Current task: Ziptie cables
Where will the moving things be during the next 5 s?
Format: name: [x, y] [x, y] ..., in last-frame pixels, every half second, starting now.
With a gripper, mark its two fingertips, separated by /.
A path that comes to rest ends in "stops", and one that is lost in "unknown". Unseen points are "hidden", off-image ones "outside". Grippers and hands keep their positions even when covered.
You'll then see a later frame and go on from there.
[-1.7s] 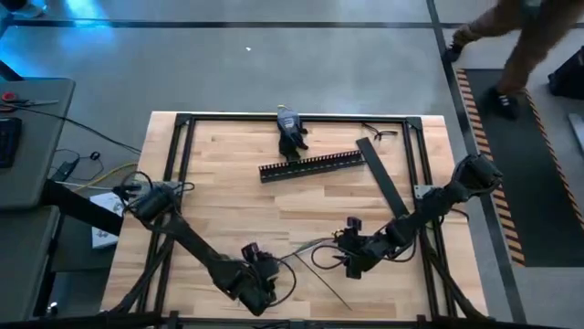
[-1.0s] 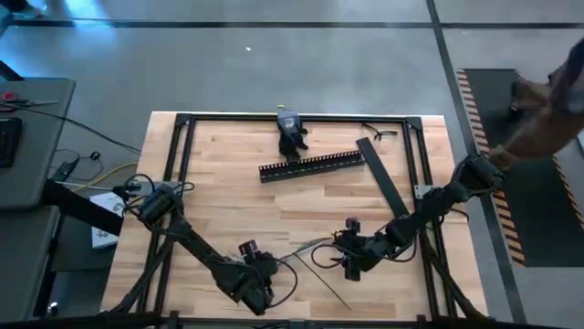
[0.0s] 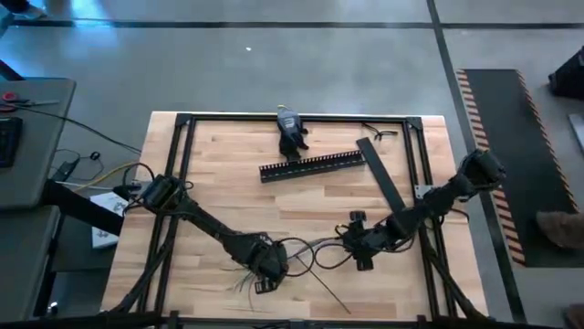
bundle of thin cables: [297, 253] [296, 254] [297, 241] [300, 217] [303, 188] [306, 170] [304, 177] [299, 212] [306, 224] stops
black zip tie: [322, 283] [322, 284] [311, 274] [298, 254] [308, 222] [313, 203] [309, 211] [310, 247] [316, 260] stops
left gripper: [264, 271]/[261, 264] [264, 271]/[261, 265] [266, 253]/[264, 247] [269, 224]/[269, 218] [275, 196]/[274, 191] [278, 181]/[277, 175] [273, 191]/[270, 186] [266, 222]/[263, 216] [276, 229]/[274, 223] stops
right gripper: [344, 246]/[343, 235] [345, 239]/[343, 232] [345, 226]/[343, 220] [345, 207]/[344, 201] [347, 179]/[346, 174] [348, 163]/[347, 158] [344, 172]/[343, 166] [335, 207]/[333, 201] [349, 217]/[347, 212] stops

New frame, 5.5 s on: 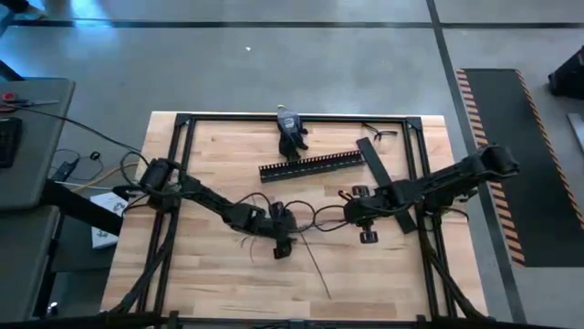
bundle of thin cables: [305, 227] [306, 224] [310, 221] [315, 216] [314, 196] [312, 171] [313, 162] [315, 162] [318, 162] [315, 165] [313, 167]
black zip tie: [316, 262] [316, 261] [317, 259] [320, 255] [320, 233] [317, 206] [318, 197] [322, 196] [327, 196] [329, 193] [334, 189]
left gripper: [276, 232]/[276, 227] [276, 231]/[275, 226] [272, 233]/[271, 227] [270, 232]/[268, 226] [267, 214]/[265, 209] [267, 186]/[265, 180] [270, 175]/[268, 169] [273, 175]/[271, 169] [276, 175]/[274, 169] [272, 177]/[269, 171] [268, 179]/[265, 174]
right gripper: [349, 221]/[348, 216] [357, 217]/[355, 211] [364, 212]/[362, 207] [371, 206]/[369, 201] [369, 186]/[367, 180] [362, 165]/[360, 159] [361, 159]/[359, 153] stops

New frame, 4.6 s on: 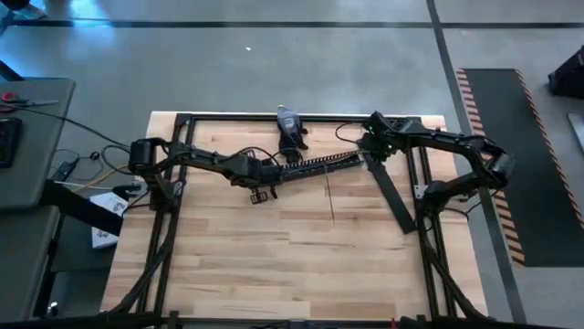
bundle of thin cables: [315, 165] [313, 167] [311, 168] [311, 169] [310, 169] [309, 169] [309, 171] [309, 174] [309, 177] [308, 187] [306, 207]
black zip tie: [329, 193] [335, 188] [328, 190] [327, 187] [328, 189] [328, 190] [328, 192] [325, 196] [323, 200] [313, 212] [295, 235]
black slotted cable duct: [310, 167] [309, 167] [308, 167] [308, 167] [308, 167] [308, 168] [307, 169] [307, 172] [307, 175] [306, 185] [303, 204]
left gripper: [271, 177]/[268, 172] [267, 180]/[264, 174] [264, 182]/[261, 175] [260, 186]/[255, 171] [257, 192]/[248, 171] [266, 196]/[251, 179] [277, 198]/[258, 184] [279, 200]/[259, 186] [280, 203]/[260, 188] stops
right gripper: [362, 156]/[360, 151] [362, 158]/[360, 152] [360, 160]/[358, 153] [359, 162]/[357, 149] [354, 166]/[352, 148] [339, 175]/[339, 153] [330, 181]/[331, 159] [327, 185]/[328, 162] [325, 188]/[326, 166] [320, 199]/[321, 177] [315, 220]/[317, 199]

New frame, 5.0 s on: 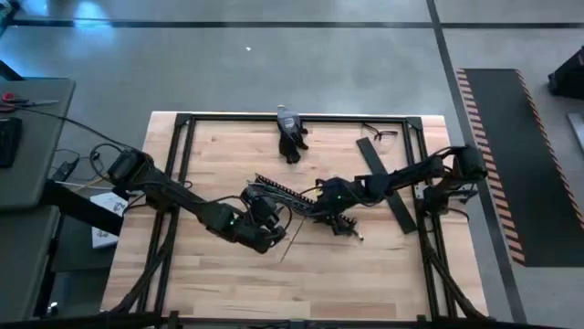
bundle of thin cables: [306, 207] [305, 208] [305, 211] [304, 216] [304, 221] stops
black zip tie: [295, 235] [294, 236] [296, 240] [299, 245] [302, 251] stops
black slotted cable duct: [303, 204] [303, 206] [302, 209] [301, 214] [300, 218] stops
flat black duct cover: [386, 186] [386, 186] [386, 186] [386, 186] [386, 186] [386, 185] [389, 184] [382, 186] [382, 187] [374, 188] [360, 187]
left gripper: [280, 208]/[260, 192] [284, 197]/[278, 180] [283, 196]/[282, 179] [275, 204]/[275, 188] [268, 213]/[268, 196] [264, 216]/[265, 200] stops
right gripper: [314, 220]/[316, 199] [333, 218]/[333, 200] [346, 207]/[348, 192] [352, 189]/[361, 175] [359, 171]/[375, 158] [364, 168]/[383, 157] [368, 171]/[387, 164] [367, 175]/[384, 167] [369, 182]/[384, 173] [363, 186]/[376, 176] [353, 189]/[363, 178]

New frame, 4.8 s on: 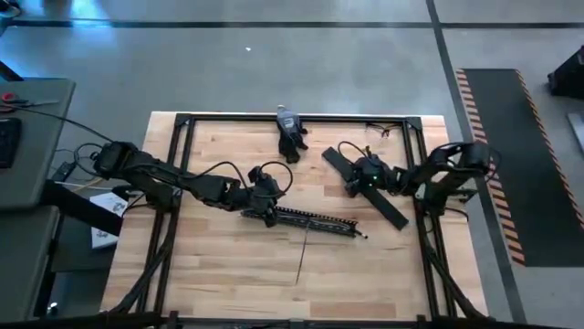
bundle of thin cables: [304, 222] [304, 222] [304, 222] [304, 222] [304, 222] [298, 215] [283, 212] [273, 211] [273, 211] [272, 211] [260, 208]
black zip tie: [303, 252] [303, 252] [303, 252] [303, 252] [303, 252] [304, 244] [286, 241] [272, 240] [273, 240] [266, 239] [250, 235]
black slotted cable duct: [300, 219] [300, 219] [300, 219] [300, 219] [300, 219] [295, 214] [280, 211] [269, 209] [269, 209] [269, 209] [257, 206]
flat black duct cover: [365, 188] [351, 185] [340, 180] [342, 172] stops
left gripper: [267, 216]/[267, 203] [265, 218]/[265, 203] [261, 219]/[262, 203] [255, 217]/[255, 202] [251, 217]/[252, 202] [244, 218]/[246, 203] [232, 214]/[234, 200] [231, 211]/[233, 196] [250, 211]/[251, 195] [258, 213]/[260, 198] [245, 211]/[247, 196]
right gripper: [357, 189]/[367, 178] [347, 189]/[355, 177] [338, 187]/[345, 173] [339, 179]/[345, 164] stops

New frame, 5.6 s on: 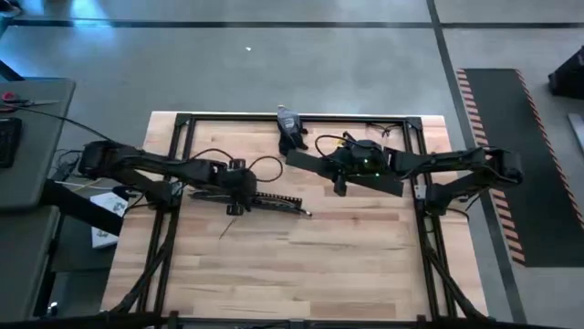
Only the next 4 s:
black zip tie: [234, 220] [239, 229] [240, 228] [242, 228] [246, 228] stops
flat black duct cover: [344, 174] [347, 175] [349, 175] [349, 175] [349, 175] [354, 180] [362, 189] [360, 191] [357, 196]
left gripper: [237, 205]/[240, 190] [272, 207]/[283, 186] [281, 211]/[290, 193] [282, 208]/[285, 191] stops
right gripper: [342, 181]/[347, 166] [345, 182]/[349, 167] [346, 183]/[349, 168] [346, 183]/[349, 168] [346, 184]/[349, 168] [349, 187]/[351, 172] [355, 197]/[354, 181] [352, 199]/[352, 184] [349, 204]/[349, 188]

